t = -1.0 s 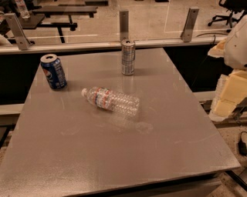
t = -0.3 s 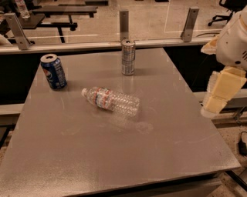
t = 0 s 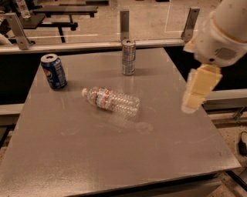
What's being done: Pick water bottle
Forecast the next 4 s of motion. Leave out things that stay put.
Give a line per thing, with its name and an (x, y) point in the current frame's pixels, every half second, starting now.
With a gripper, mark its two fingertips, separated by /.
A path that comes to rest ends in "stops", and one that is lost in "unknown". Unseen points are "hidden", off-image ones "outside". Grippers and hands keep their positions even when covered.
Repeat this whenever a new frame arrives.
clear plastic water bottle: (112, 101) (112, 101) (112, 101) (112, 101) (112, 101) (112, 101) (111, 102) (110, 90) (108, 78)
robot gripper: (187, 110)/(184, 49) (151, 107)/(155, 50) (123, 105)/(130, 53) (107, 111)/(116, 63) (100, 119)/(109, 74) (102, 120)/(108, 83) (106, 114)/(109, 96) (107, 101)/(110, 85) (107, 89)/(110, 73)

